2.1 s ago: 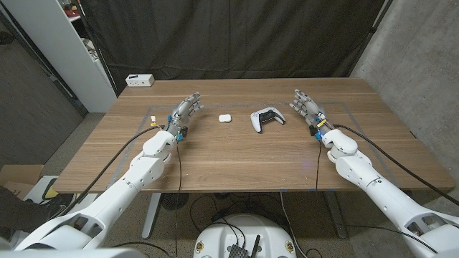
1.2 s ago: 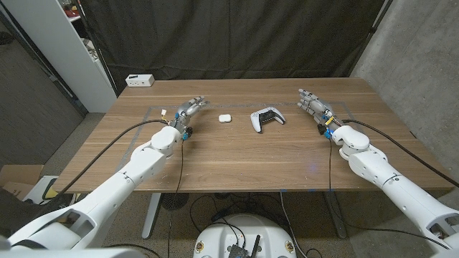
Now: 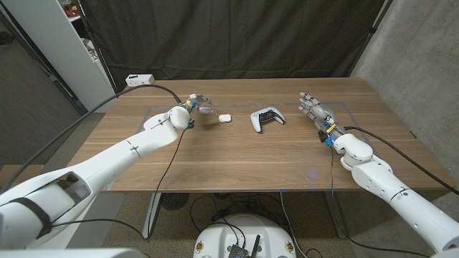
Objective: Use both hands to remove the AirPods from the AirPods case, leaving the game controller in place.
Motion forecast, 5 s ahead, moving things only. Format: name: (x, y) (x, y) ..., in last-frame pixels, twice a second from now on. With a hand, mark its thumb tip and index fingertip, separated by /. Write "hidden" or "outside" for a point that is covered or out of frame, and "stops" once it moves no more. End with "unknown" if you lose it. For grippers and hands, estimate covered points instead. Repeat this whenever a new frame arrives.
white AirPods case: (225, 118) (225, 118) (225, 118) (225, 118) (225, 118) (225, 118) (226, 118) (228, 116) (233, 105) (244, 96) (256, 89)
left: (217, 113)/(211, 102) (220, 115)/(214, 105) (223, 117)/(218, 108) (223, 120)/(221, 110) (224, 122)/(223, 112) (226, 124)/(225, 113) (227, 124)/(226, 113) (228, 120)/(228, 112) (231, 109)/(232, 101) (242, 101)/(243, 92) (254, 94)/(256, 84)
right: (301, 100)/(301, 93) (303, 101)/(303, 95) (306, 102)/(306, 96) (307, 103)/(308, 97) (309, 105)/(310, 99) (311, 106)/(312, 101) (311, 108)/(313, 102) (311, 108)/(310, 102) (309, 106)/(306, 102) (309, 101)/(304, 101) (308, 97)/(302, 100)

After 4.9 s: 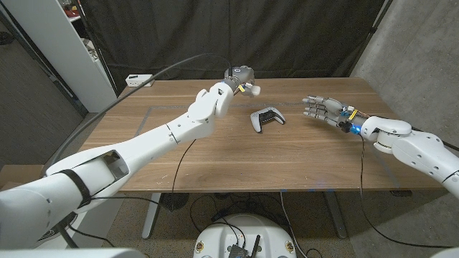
white AirPods case: (254, 90) (265, 85) (269, 87) (271, 89) (274, 91) (276, 93) (277, 94) stops
left: (252, 95)/(254, 85) (262, 92)/(265, 81) (266, 93)/(270, 82) (269, 95)/(272, 84) (271, 97)/(275, 86) (273, 98)/(277, 88) (274, 99)/(278, 89) stops
right: (308, 97)/(303, 100) (304, 97)/(297, 102) (299, 97)/(290, 102) (295, 96)/(287, 102) (291, 96)/(283, 102) (287, 95)/(279, 102) (283, 93)/(275, 101) (280, 94)/(272, 101) (278, 94)/(271, 101) stops

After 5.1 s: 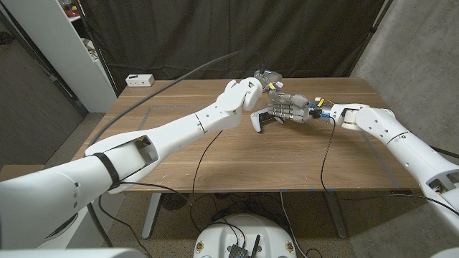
left: (276, 102)/(280, 92) (277, 102)/(280, 94) (278, 102)/(281, 94) (281, 101)/(282, 94) (285, 99)/(282, 93) (287, 97)/(283, 93) (288, 96)/(283, 91) (285, 94)/(283, 90) stops

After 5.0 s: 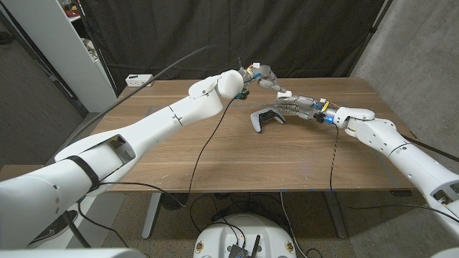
left: (285, 91)/(278, 87) (279, 90)/(273, 86) (274, 91)/(270, 86) (272, 93)/(272, 87) (272, 92)/(273, 87) (273, 91)/(275, 87) stops
right: (279, 99)/(275, 102) (277, 98)/(276, 98) (275, 98)/(275, 96) (274, 97)/(274, 94) (273, 98)/(274, 93) (273, 98)/(274, 94) (275, 98)/(276, 94) (275, 98)/(277, 93) (276, 99)/(278, 92) (277, 100)/(280, 91) (278, 100)/(282, 90)

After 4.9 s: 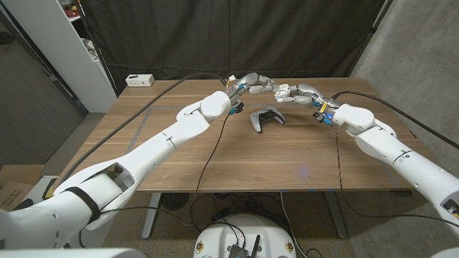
left: (275, 88)/(278, 86) (275, 89)/(272, 85) (274, 86)/(272, 83) (273, 86)/(272, 78) (272, 88)/(272, 81) (271, 90)/(272, 85) stops

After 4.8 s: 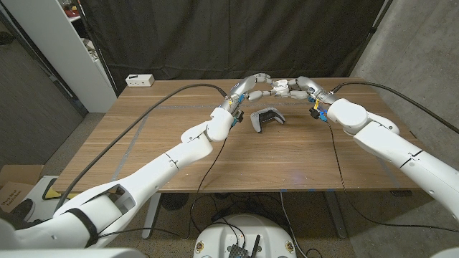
white AirPod earbud: (277, 87) (277, 87) (276, 87) (275, 86) (274, 85) (274, 86) (273, 87) (270, 86) (264, 91) (256, 102) (248, 113)
left: (275, 92)/(275, 85) (275, 92)/(275, 85) (274, 91)/(274, 85) (273, 90)/(272, 84) (272, 90)/(272, 83) (272, 89)/(271, 83) (271, 88)/(273, 83) (268, 88)/(270, 83) (264, 91)/(262, 87) (256, 101)/(252, 97) (248, 111)/(243, 106)

